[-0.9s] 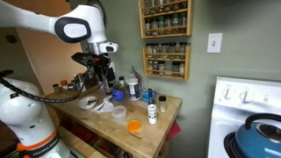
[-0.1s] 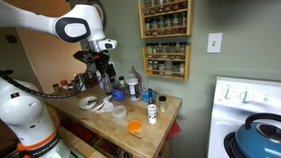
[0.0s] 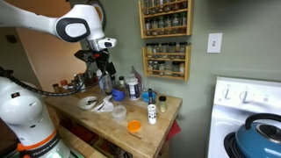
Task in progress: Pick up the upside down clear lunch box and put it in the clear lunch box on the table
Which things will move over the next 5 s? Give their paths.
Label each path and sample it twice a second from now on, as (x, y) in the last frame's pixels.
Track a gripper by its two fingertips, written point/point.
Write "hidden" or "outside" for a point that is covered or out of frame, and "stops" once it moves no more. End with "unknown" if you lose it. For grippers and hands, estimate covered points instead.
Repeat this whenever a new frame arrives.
clear plastic lunch box: (131, 79) (131, 79) (131, 79) (131, 79) (131, 79) (131, 79) (131, 79) (132, 78) (131, 77) (130, 76) (121, 83)
gripper: (114, 80)/(106, 76) (120, 69)/(113, 67) (122, 69)/(116, 67) (124, 70)/(118, 68) (134, 72)/(128, 71) (135, 77)/(129, 76) (133, 77)/(129, 76) (135, 75)/(131, 74) (134, 75)/(130, 75) (132, 72)/(127, 72) (123, 82)/(117, 80)

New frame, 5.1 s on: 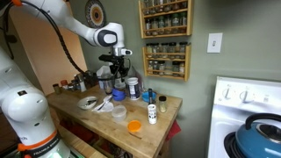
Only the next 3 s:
clear plastic lunch box: (120, 84) (123, 88) (122, 93) (121, 99) (117, 104) (116, 107) (118, 110)
gripper: (123, 82)/(117, 81) (126, 85)/(120, 84) (126, 97)/(119, 96) (125, 97)/(118, 96) (121, 102)/(114, 101) (119, 103)/(112, 102) (121, 105)/(115, 103)

